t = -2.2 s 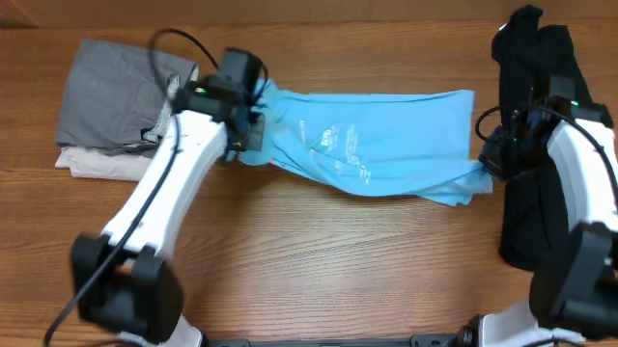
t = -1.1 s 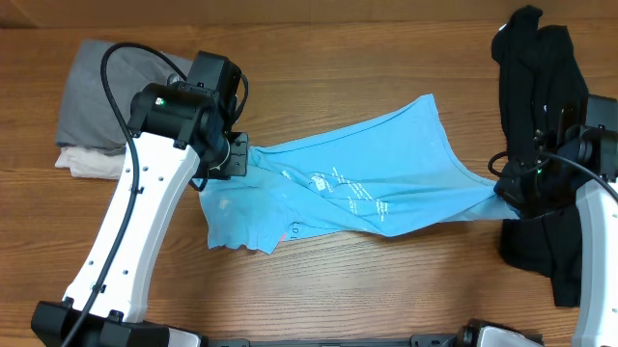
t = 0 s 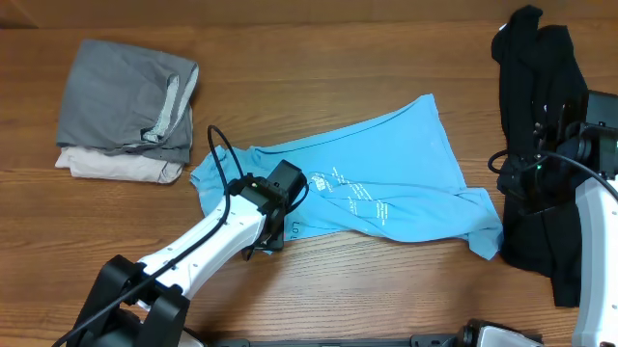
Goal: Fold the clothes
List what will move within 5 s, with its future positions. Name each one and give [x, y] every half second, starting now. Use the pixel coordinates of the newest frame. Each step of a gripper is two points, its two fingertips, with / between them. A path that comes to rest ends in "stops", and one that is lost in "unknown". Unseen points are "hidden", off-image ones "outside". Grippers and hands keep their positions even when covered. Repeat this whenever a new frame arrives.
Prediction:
light blue t-shirt: [348, 188] [348, 188] [348, 187] [332, 179] [327, 177] [326, 178] [326, 178] [326, 178] [326, 178] [323, 162] [333, 152]
robot's left gripper: [237, 238]/[264, 239] [247, 245]/[248, 245] [249, 205]/[249, 206] [220, 99]/[220, 99] [223, 95]/[224, 95] [222, 100]/[223, 100] [223, 98]/[223, 98] [223, 98]/[223, 98] [222, 100]/[223, 100] [213, 69]/[214, 69] [197, 66]/[197, 66]
robot's right gripper: [499, 187]/[505, 190] [499, 187]/[505, 190] [483, 200]/[495, 208] [472, 214]/[484, 223] [414, 232]/[427, 237] [416, 221]/[429, 227] [414, 223]/[427, 228] [403, 243]/[418, 246] [419, 243]/[419, 243] [492, 150]/[492, 150] [537, 148]/[537, 148]

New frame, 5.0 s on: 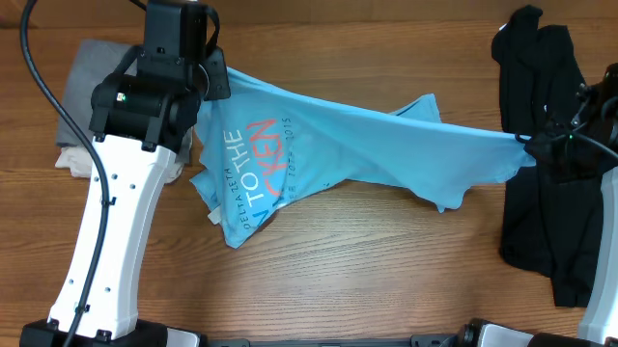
light blue t-shirt: [333, 152] [357, 141] [381, 130] [385, 88] [376, 30] [374, 36] [374, 77] [365, 100] [368, 131] stops
robot's left gripper: [197, 66]/[197, 66] [178, 19]/[178, 19] [127, 0]/[127, 0] outside outside outside [201, 50]/[202, 49] [220, 116]/[221, 116] [225, 185]/[225, 185] [242, 143]/[243, 143] [242, 124]/[243, 124]
robot's right gripper: [537, 148]/[537, 148] [602, 111]/[602, 111] outside outside outside outside [553, 53]/[553, 53] [523, 160]/[523, 160] [502, 236]/[502, 236] [519, 204]/[519, 204] [516, 179]/[516, 179]

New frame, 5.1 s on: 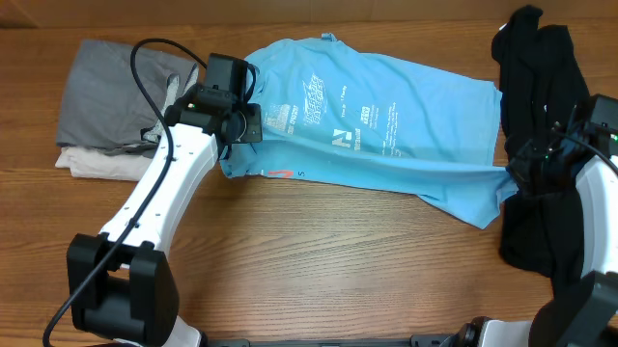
robot's left gripper: [242, 124]/[242, 124] [241, 126]/[248, 126] [206, 98]/[250, 93] [227, 23]/[270, 22] [273, 50]/[305, 56] [262, 78]/[292, 84] [251, 45]/[291, 51] [271, 30]/[305, 36] [277, 41]/[308, 46] [284, 52]/[309, 56] [299, 55]/[300, 55]
robot's right gripper: [513, 176]/[513, 176] [486, 170]/[490, 173] [488, 132]/[519, 152] [491, 103]/[528, 123] [485, 104]/[522, 122] stops

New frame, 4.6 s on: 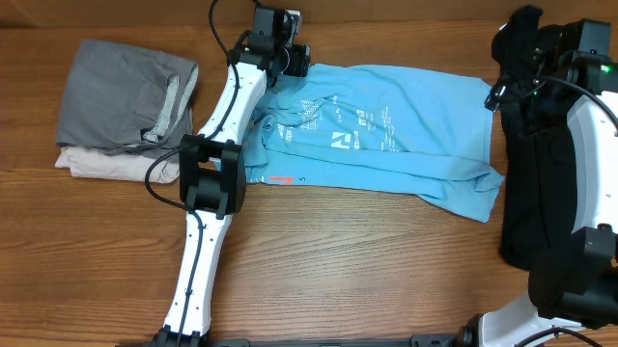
light blue t-shirt: [367, 135] [367, 135] [362, 131] [355, 125] [355, 126] [355, 124] [355, 124] [355, 124] [355, 124] [355, 122] [354, 132]
robot's left gripper: [285, 54]/[309, 57] [300, 54]/[300, 54] [288, 38]/[289, 38] [283, 1]/[283, 1] [280, 10]/[281, 10] [276, 12]/[276, 12] [275, 12]/[275, 12] [275, 13]/[275, 13] [275, 18]/[275, 18] [273, 10]/[273, 10] [249, 20]/[249, 20]
robot's right gripper: [486, 102]/[524, 121] [486, 102]/[524, 121] [489, 89]/[528, 107] [481, 75]/[516, 91] [444, 78]/[470, 86] [459, 78]/[482, 86] [468, 67]/[494, 77] [472, 70]/[491, 77] [471, 77]/[485, 82] [488, 69]/[488, 69] [511, 85]/[511, 85]

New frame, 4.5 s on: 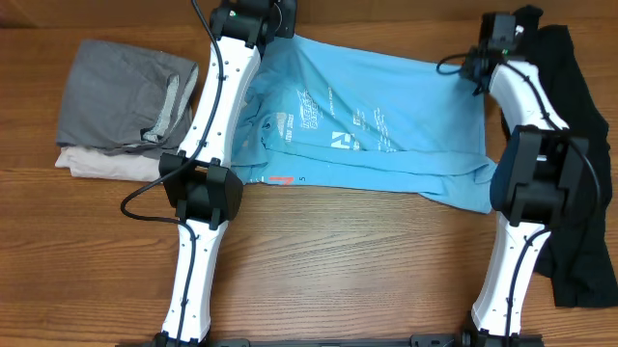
light blue t-shirt: [355, 122] [354, 132] [352, 142] [352, 147] [353, 147] [353, 147] [351, 147] [348, 147] [359, 144] [337, 142] [324, 142]
robot's left gripper: [273, 10]/[273, 10] [249, 20]/[249, 20] [244, 75]/[244, 75] [250, 115]/[250, 115] [213, 151]/[251, 156] [210, 134]/[255, 138] [212, 104]/[258, 105] [198, 104]/[244, 102] [199, 101]/[244, 99] [204, 98]/[249, 96] [205, 98]/[250, 96]
robot's right gripper: [488, 69]/[488, 69] [511, 85]/[511, 85] [510, 125]/[510, 125] [508, 137]/[508, 137] [504, 148]/[507, 149] [479, 154]/[501, 165] [463, 153]/[491, 166] [476, 163]/[477, 163] [501, 127]/[502, 128] [413, 117]/[414, 117] [354, 130]/[396, 135]

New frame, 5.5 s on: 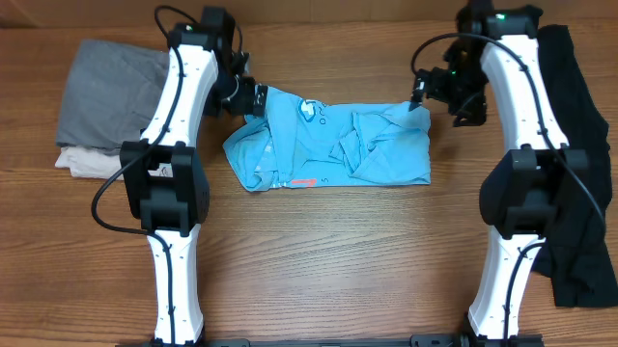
light blue t-shirt: [324, 143] [324, 143] [327, 144] [319, 137] [321, 134] [348, 138] stops
robot's left gripper: [224, 114]/[265, 116] [249, 120]/[282, 128] [268, 139]/[268, 139] [231, 113]/[231, 113] [298, 108]/[299, 108] [350, 122]/[388, 137] [284, 53]/[333, 57] [204, 35]/[252, 24] [199, 43]/[248, 34] [213, 51]/[261, 46] [212, 44]/[261, 38]
robot's right gripper: [412, 110]/[454, 123] [420, 110]/[462, 124] [420, 111]/[462, 124] [421, 117]/[458, 129] [418, 117]/[455, 129] [418, 116]/[454, 129] [420, 113]/[454, 127] [346, 124]/[383, 127] [385, 137]/[386, 138] [397, 145]/[420, 149] [369, 109]/[396, 108]

